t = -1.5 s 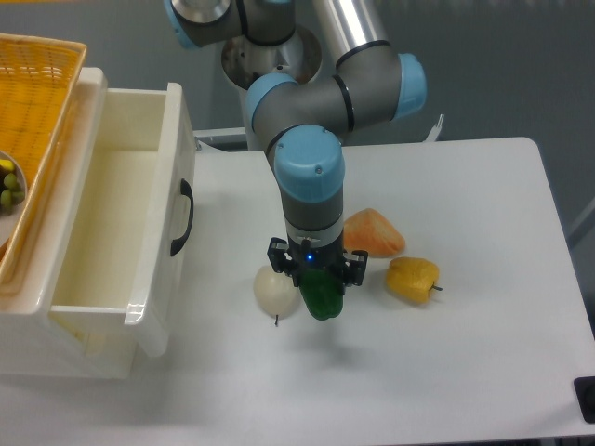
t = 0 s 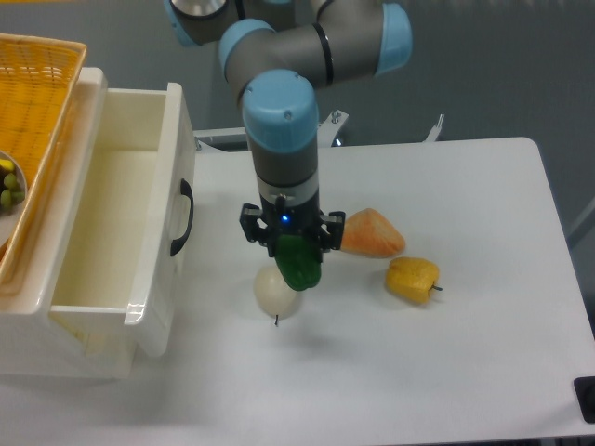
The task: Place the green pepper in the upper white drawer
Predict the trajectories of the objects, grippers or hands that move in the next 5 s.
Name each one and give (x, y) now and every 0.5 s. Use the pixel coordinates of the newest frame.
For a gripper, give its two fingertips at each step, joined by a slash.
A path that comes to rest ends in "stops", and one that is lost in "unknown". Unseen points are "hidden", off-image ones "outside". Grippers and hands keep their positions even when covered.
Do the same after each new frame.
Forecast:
green pepper: (297, 262) (273, 242) (244, 218) (210, 199) (173, 192) (145, 191) (134, 195) (126, 198) (92, 269) hidden (69, 292)
gripper: (313, 258)/(284, 255) (293, 243)/(262, 243) (263, 221)/(229, 221) (230, 197)/(194, 194) (191, 192)/(154, 186) (165, 192)/(129, 185) (150, 195)/(114, 187) (147, 200)/(105, 190) (156, 195)/(89, 178) (166, 196)/(98, 180) (236, 201)/(172, 193)

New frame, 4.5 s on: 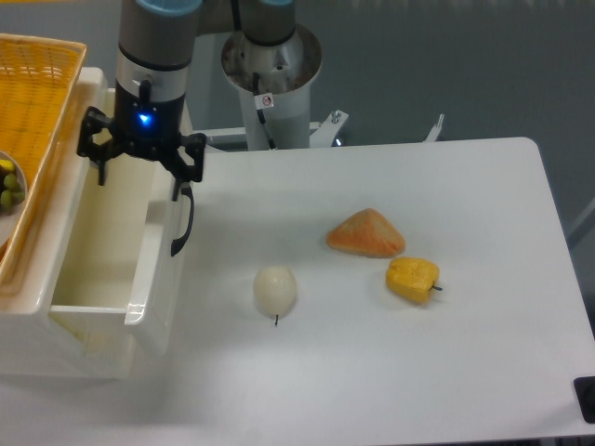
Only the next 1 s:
gripper: (166, 196)/(98, 180) (236, 201)/(172, 193) (285, 198)/(227, 190)

